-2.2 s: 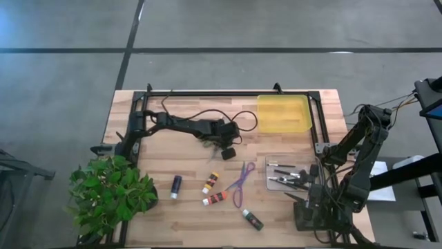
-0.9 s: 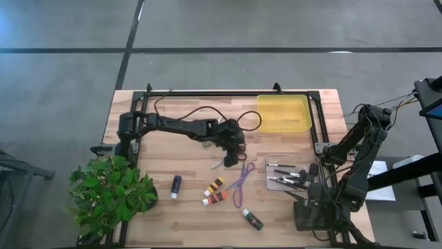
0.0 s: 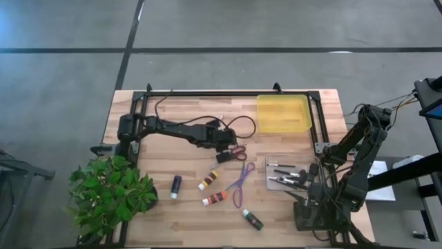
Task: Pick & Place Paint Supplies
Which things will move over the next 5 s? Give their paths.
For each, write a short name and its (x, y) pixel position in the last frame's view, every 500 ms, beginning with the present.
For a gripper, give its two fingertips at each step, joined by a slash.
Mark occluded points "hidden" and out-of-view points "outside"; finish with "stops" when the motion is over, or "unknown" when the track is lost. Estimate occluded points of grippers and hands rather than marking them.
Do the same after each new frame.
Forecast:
green scissors: (211, 134) hidden hidden hidden (233, 138) (233, 138) (232, 138) (232, 138) (235, 139) (238, 137) (238, 137)
robot's left gripper: (223, 139)/(225, 144) (210, 139)/(212, 143) (208, 142)/(209, 145) (221, 146)/(221, 147) (220, 141)/(220, 141) (214, 132)/(216, 135) (215, 133)/(217, 136) (215, 136)/(217, 139) (222, 140)/(223, 141) (228, 139)/(228, 139) (232, 161)/(232, 161)

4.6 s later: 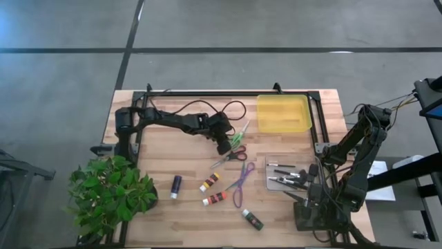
robot's left gripper: (228, 140)/(228, 141) (229, 169)/(229, 169) (227, 184)/(225, 185) (231, 184)/(225, 187) (235, 179)/(231, 183) (238, 172)/(235, 177) (232, 175)/(230, 180) (222, 170)/(222, 176) (230, 179)/(229, 185) (230, 165)/(230, 171) (226, 156)/(227, 162)

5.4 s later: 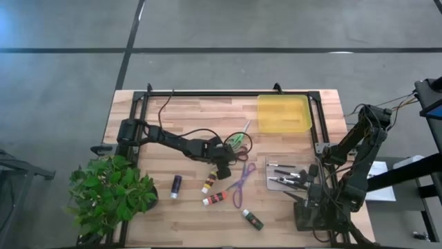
red and black scissors: (232, 156) (232, 158) (241, 157) (250, 155) (253, 162) (255, 164) (257, 167) (260, 161) (279, 136) hidden (278, 109)
robot's left gripper: (224, 158)/(226, 163) (226, 159)/(227, 160) (233, 155)/(233, 157) (243, 156)/(244, 157) (246, 163)/(246, 165) (246, 164)/(246, 166) (245, 166)/(245, 168) (241, 159)/(241, 162) (213, 141)/(214, 146) (211, 144)/(213, 149) (213, 147)/(215, 152)
robot's right gripper: (283, 191)/(286, 180) (283, 191)/(286, 180) (283, 191)/(286, 180) (283, 191)/(286, 180) (278, 189)/(281, 179) (267, 180)/(269, 171) (261, 172)/(261, 166) (258, 168)/(258, 167) (276, 133)/(276, 132) (295, 119)/(295, 118) (284, 108)/(284, 108)

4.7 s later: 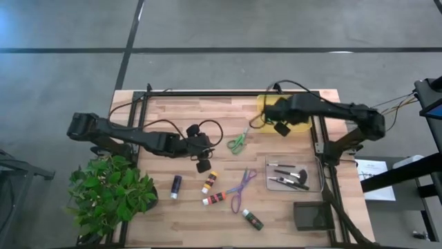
robot's right gripper: (294, 113)/(295, 113) (280, 109)/(281, 108) (284, 107)/(286, 104) (285, 103)/(292, 96) (287, 104)/(295, 98) (293, 96)/(302, 92) (278, 105)/(283, 101) (271, 99)/(276, 94) (279, 94)/(284, 91) (277, 98)/(281, 94) (261, 109)/(265, 104)

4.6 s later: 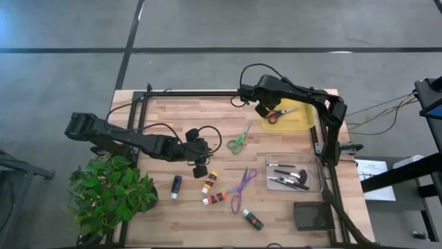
green scissors: (239, 139) (239, 139) (239, 139) hidden hidden hidden (244, 127) hidden hidden hidden hidden
robot's left gripper: (211, 150)/(213, 155) (208, 151)/(209, 155) (198, 153)/(199, 157) (194, 154)/(194, 159) (196, 162)/(195, 168) stops
robot's right gripper: (277, 99)/(281, 95) (251, 112)/(255, 107) (238, 143)/(237, 137) (239, 156)/(238, 150) (238, 156)/(237, 151) (238, 155)/(237, 152) (234, 146)/(234, 146) (248, 126)/(248, 126) (270, 111)/(270, 111) (275, 108)/(275, 107) (275, 107)/(277, 103)

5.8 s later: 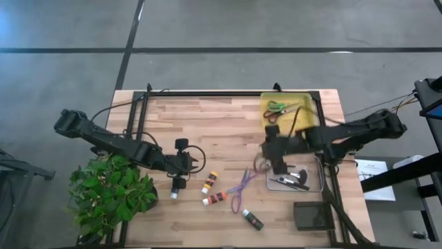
purple scissors: (241, 189) (241, 189) (241, 189) (241, 189) (241, 189) (241, 189) (239, 188) (239, 187) (241, 175) (244, 153) (248, 131)
robot's right gripper: (261, 156)/(259, 146) (247, 183)/(243, 174) (245, 191)/(240, 184) (243, 190)/(238, 183) (244, 190)/(239, 182) (244, 190)/(240, 183) (243, 187)/(241, 183) (243, 186)/(242, 184) (243, 189)/(242, 186) (239, 174)/(237, 171) (247, 131)/(246, 128)

